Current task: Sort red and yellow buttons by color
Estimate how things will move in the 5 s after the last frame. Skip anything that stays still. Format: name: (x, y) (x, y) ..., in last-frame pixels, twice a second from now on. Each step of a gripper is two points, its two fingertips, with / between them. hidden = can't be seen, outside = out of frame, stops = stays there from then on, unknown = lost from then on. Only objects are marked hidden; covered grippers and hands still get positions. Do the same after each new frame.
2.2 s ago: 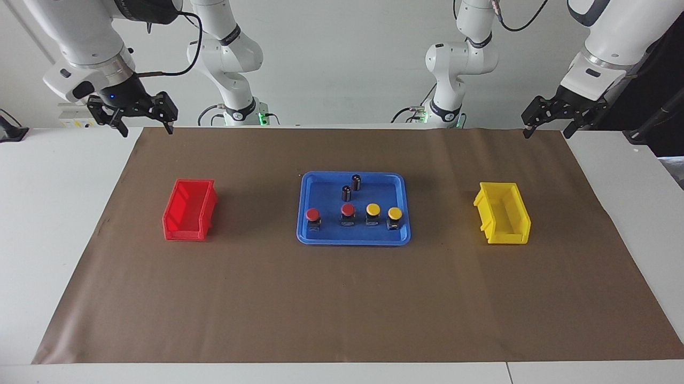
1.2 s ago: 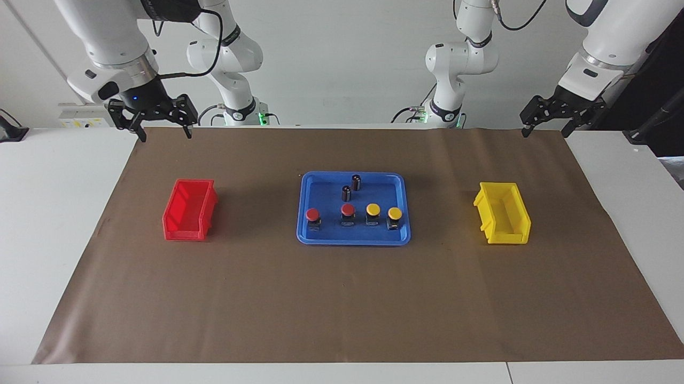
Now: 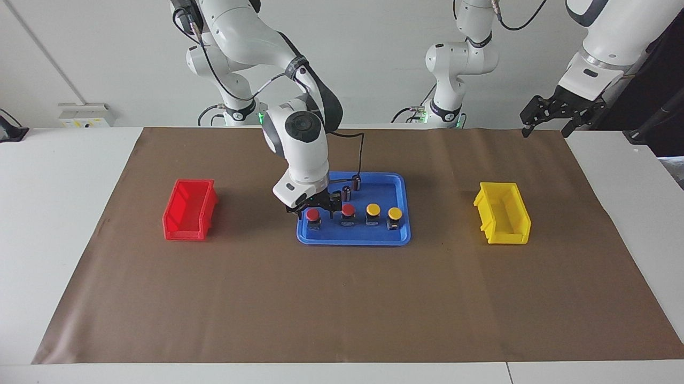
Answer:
red push button: (313, 219) (313, 219) (311, 216) (273, 206) (195, 194) stops
yellow push button: (394, 218) (394, 218) (394, 218) (394, 218) (394, 218) (394, 218) (394, 218) (394, 218) (395, 218) (410, 215) (463, 201)
robot's left gripper: (527, 134)/(564, 134) (527, 134)/(564, 134) (526, 134)/(563, 134) (507, 147)/(544, 147) (407, 193)/(434, 190) (391, 215)/(414, 211) (385, 212)/(407, 209) (387, 213)/(406, 210) (386, 217)/(404, 215) (392, 213)/(405, 212) (467, 199)/(480, 197)
robot's right gripper: (301, 218)/(330, 217) (302, 218)/(325, 218) (306, 218)/(319, 218) (270, 197)/(285, 196) (182, 192)/(198, 189) (181, 196)/(195, 193) (185, 198)/(198, 195) (185, 199)/(199, 196) (175, 195)/(199, 190) (195, 186)/(228, 180) (285, 189)/(316, 186)

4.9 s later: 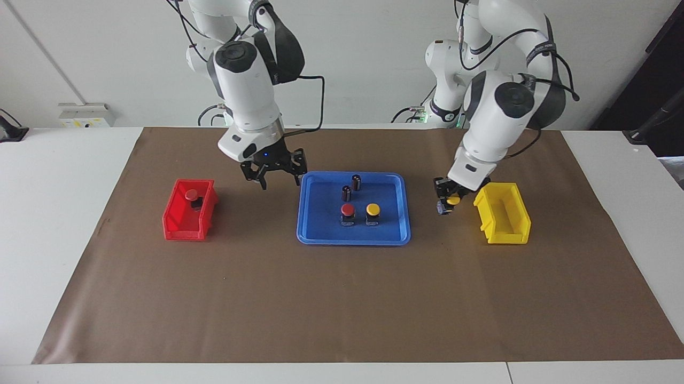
red push button: (347, 214) (347, 214) (347, 214) (339, 213) (308, 208) (196, 204) (180, 211) (186, 213) stops
yellow push button: (448, 205) (514, 189) (511, 192) (505, 198) (501, 201) stops
yellow push button: (372, 214) (372, 214) (372, 214) (372, 214) (372, 214) (372, 214) (372, 214) (372, 214) (372, 214) (375, 215) (402, 216)
robot's left gripper: (444, 202)/(457, 200) (511, 183)/(525, 184) (510, 187)/(523, 187) (500, 197)/(512, 197) (495, 201)/(507, 201) (497, 198)/(516, 199) (467, 191)/(499, 190) (381, 211)/(411, 208) (361, 215)/(389, 212) (364, 214)/(381, 212) (388, 215)/(401, 212)
robot's right gripper: (265, 187)/(296, 184) (329, 202)/(357, 201) (339, 212)/(363, 211) (342, 214)/(355, 214) (298, 207)/(313, 207) (186, 204)/(202, 201) (170, 210)/(185, 207) (178, 213)/(192, 210) (182, 215)/(195, 212) (176, 214)/(196, 209) (150, 191)/(186, 182)

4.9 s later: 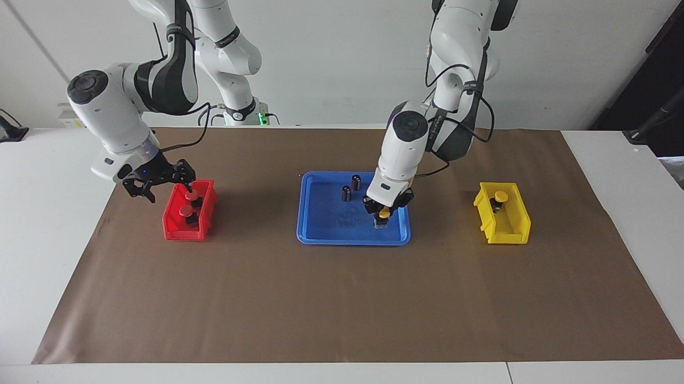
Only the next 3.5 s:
yellow push button: (383, 218) (469, 210) (511, 213) (518, 216) (511, 221) stops
robot's left gripper: (377, 217)/(390, 215) (463, 207)/(478, 205) (519, 210)/(534, 209) (516, 213)/(529, 211) (507, 219)/(520, 217) (502, 225)/(519, 223) (512, 209)/(542, 206) (533, 175)/(570, 175)
robot's right gripper: (154, 200)/(189, 191) (128, 148)/(169, 142) (128, 144)/(169, 139) (133, 144)/(175, 138) (134, 141)/(176, 136) (133, 140)/(175, 135) stops

